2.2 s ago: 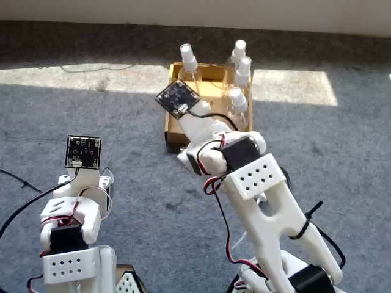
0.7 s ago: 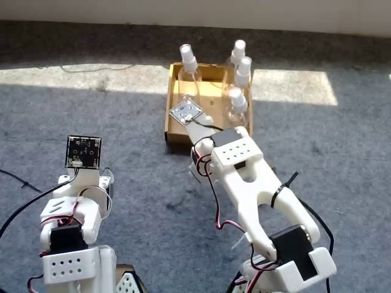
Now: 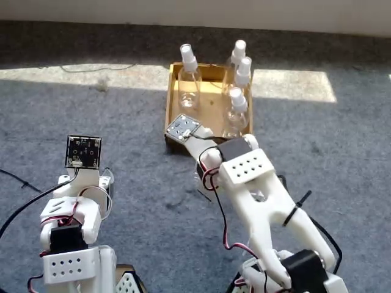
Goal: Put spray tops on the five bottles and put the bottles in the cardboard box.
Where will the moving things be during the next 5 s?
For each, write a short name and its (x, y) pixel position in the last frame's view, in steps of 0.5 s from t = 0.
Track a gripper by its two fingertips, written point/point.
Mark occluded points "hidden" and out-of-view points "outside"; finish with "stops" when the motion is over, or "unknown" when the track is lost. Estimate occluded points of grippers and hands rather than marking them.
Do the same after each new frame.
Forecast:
clear plastic bottle: (216, 175) hidden hidden (233, 210) hidden (323, 221) stops
white spray top with tube: (258, 208) (260, 208) (264, 208) (265, 208) (265, 208) (265, 208) (265, 208) (265, 208) (242, 208) (212, 207) (187, 201)
left gripper: (101, 170)/(108, 168) (101, 170)/(108, 168) (101, 171)/(108, 169) (101, 171)/(108, 170) (119, 165)/(125, 166) (162, 168)/(167, 172) (163, 168)/(168, 172) (132, 160)/(138, 162) (110, 162)/(116, 163) (91, 167)/(98, 167) (77, 171)/(84, 170)
right gripper: (206, 184)/(224, 165) (205, 196)/(224, 176) (208, 202)/(226, 185) (213, 202)/(233, 189) (271, 186)/(294, 184) (309, 198)/(334, 201) (304, 204)/(338, 209) (266, 192)/(294, 193) (232, 188)/(254, 187) (201, 188)/(217, 184) (174, 185)/(186, 179)

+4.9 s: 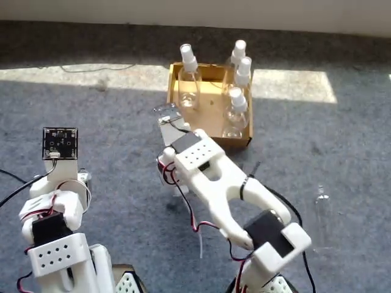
white spray top with tube: (189, 206) (185, 197) (187, 197) (187, 197) (187, 197) (187, 197) (187, 197) (187, 197) (187, 197) (187, 197) (179, 197)
left gripper: (76, 171)/(84, 170) (77, 172)/(85, 171) (78, 174)/(85, 173) (80, 178)/(87, 177) (81, 181)/(89, 181) (87, 178)/(95, 178) (123, 165)/(129, 167) (146, 161)/(157, 163) (158, 169)/(178, 169) (168, 179)/(194, 178) (170, 180)/(188, 180)
right gripper: (176, 187)/(188, 182) (214, 178)/(233, 173) (285, 170)/(315, 167) (294, 188)/(327, 191) (302, 203)/(336, 211) (300, 205)/(333, 212) (296, 200)/(321, 206) (284, 191)/(308, 190) (269, 195)/(293, 190) (264, 198)/(288, 193) (263, 198)/(287, 192)

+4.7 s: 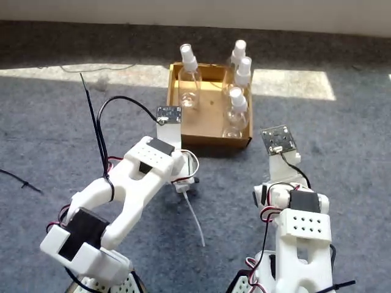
clear plastic bottle: hidden hidden (225, 169) (190, 165) (187, 166) (191, 172) (193, 174) (194, 174) (198, 173) (203, 172) (203, 171)
white spray top with tube: (187, 197) (173, 197) (115, 153) (95, 110) (121, 86) (166, 90) (186, 97) (187, 99) (191, 117) (195, 134) (198, 146)
left gripper: (169, 182)/(198, 180) (170, 179)/(182, 181) (114, 114)/(126, 114) (80, 83)/(105, 79) (99, 59)/(125, 53) (150, 58)/(175, 56) (175, 64)/(199, 64) (176, 68)/(199, 68) (180, 91)/(202, 92) (184, 114)/(204, 116) (187, 119)/(211, 128)
right gripper: (263, 198)/(287, 192) (263, 198)/(287, 192) (207, 165)/(233, 156) (170, 160)/(195, 148) (168, 158)/(191, 147) (171, 164)/(193, 150) (173, 166)/(193, 151) (174, 166)/(194, 151) (179, 167)/(199, 150) (184, 168)/(204, 149) (185, 168)/(206, 148)

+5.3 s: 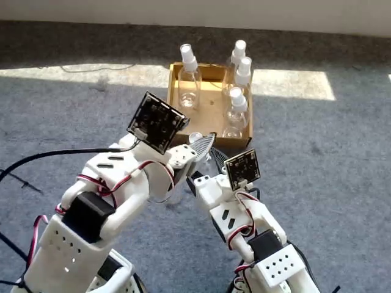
clear plastic bottle: (203, 170) (203, 170) (203, 170) (197, 128) (189, 74) (193, 95) (192, 102) (190, 103) (190, 103) (190, 104) (193, 110)
white spray top with tube: (199, 153) (200, 154) (200, 153) (194, 110) (186, 56) (189, 79) (190, 85) (188, 87) (188, 87) (188, 88) (192, 94)
left gripper: (189, 120)/(215, 133) (182, 122)/(196, 126) (191, 123)/(199, 126) (155, 131)/(162, 132) (108, 142)/(115, 140) stops
right gripper: (185, 167)/(207, 147) (184, 161)/(207, 147) (184, 163)/(207, 147) (177, 117)/(202, 104) (169, 57)/(195, 50) (176, 80)/(201, 76) (177, 89)/(201, 87) (174, 91)/(199, 89) (175, 90)/(200, 88) (176, 90)/(203, 85) (177, 85)/(209, 79)

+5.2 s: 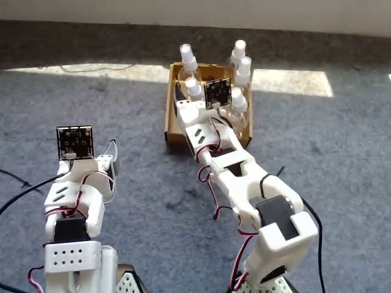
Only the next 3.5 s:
left gripper: (107, 142)/(114, 140) (107, 142)/(114, 140) (107, 142)/(114, 140) (107, 142)/(114, 140) (107, 147)/(115, 145) (109, 169)/(116, 168) (110, 191)/(117, 190) (111, 204)/(118, 203)
right gripper: (177, 82)/(211, 77) (173, 78)/(209, 70) (157, 44)/(201, 34) (192, 101)/(215, 96) (222, 151)/(229, 150) (235, 172)/(242, 171) (248, 193)/(255, 193) (256, 206)/(263, 206)

